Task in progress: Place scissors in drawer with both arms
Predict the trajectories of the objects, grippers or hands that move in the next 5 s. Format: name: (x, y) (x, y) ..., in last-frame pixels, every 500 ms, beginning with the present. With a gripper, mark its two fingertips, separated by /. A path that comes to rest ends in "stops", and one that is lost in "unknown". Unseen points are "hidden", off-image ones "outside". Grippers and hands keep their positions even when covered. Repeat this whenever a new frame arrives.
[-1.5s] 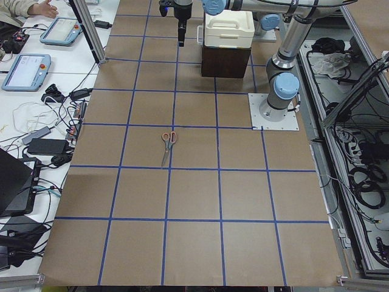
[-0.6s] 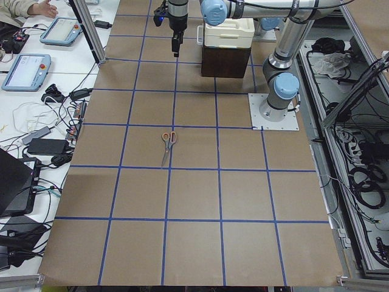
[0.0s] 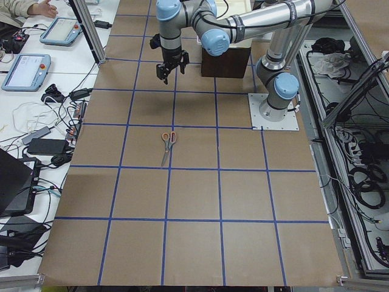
wooden drawer with white handle: (216, 38) (216, 38) (216, 38) (216, 38) (216, 38) (216, 38) (216, 38) (215, 38) (210, 38) (205, 38) (200, 38)
robot's left gripper: (167, 83)/(182, 73) (163, 112)/(181, 108) (158, 133)/(176, 135) (158, 145)/(174, 148) (161, 145)/(175, 148) (164, 150)/(178, 151) (164, 150)/(176, 151) (165, 148)/(176, 149) (165, 146)/(176, 147) (167, 146)/(173, 147) (163, 143)/(170, 144)
robot's right gripper: (193, 18)/(187, 11) (198, 24)/(186, 22) (196, 27)/(183, 28) (195, 30)/(182, 34) (197, 31)/(185, 36) (201, 34)/(190, 39) (202, 35)/(191, 40) (199, 36)/(190, 40) (194, 37)/(186, 41) (189, 37)/(181, 40) (184, 37)/(177, 40)

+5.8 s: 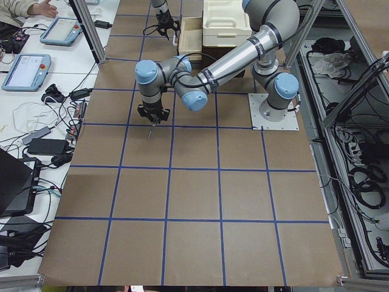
orange-handled scissors: (154, 120) (154, 109) (155, 98) (157, 84) (161, 65) (165, 53) (169, 45) (172, 38) (176, 31) (179, 31) (182, 32)
robot's left gripper: (153, 123)/(161, 124) (151, 107)/(158, 108) (153, 97)/(160, 98) (154, 88)/(162, 88) (158, 70)/(165, 70) (162, 58)/(169, 57) (165, 52)/(172, 51) (169, 44)/(176, 44) (174, 36)/(180, 35) (178, 35)/(184, 35) (181, 34)/(187, 34)
robot's right gripper: (178, 38)/(171, 41) (175, 39)/(168, 41) (173, 38)/(166, 41) (171, 39)/(164, 41) (170, 39)/(163, 41) (172, 35)/(160, 38) (172, 25)/(158, 28) (173, 8)/(159, 8) outside outside (185, 1)/outside

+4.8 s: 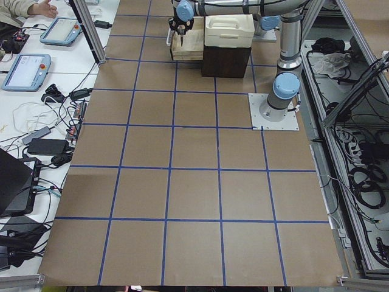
orange-handled scissors: (181, 32) (184, 33) (187, 35) (190, 37) stops
robot's left gripper: (180, 35)/(185, 35) (184, 35)/(190, 35) (186, 38)/(192, 37) (188, 41)/(194, 40) (188, 41)/(196, 40) (182, 36)/(195, 35) (170, 38)/(184, 36) (164, 47)/(179, 42) (171, 49)/(178, 39) (180, 50)/(182, 38) (182, 49)/(182, 38)

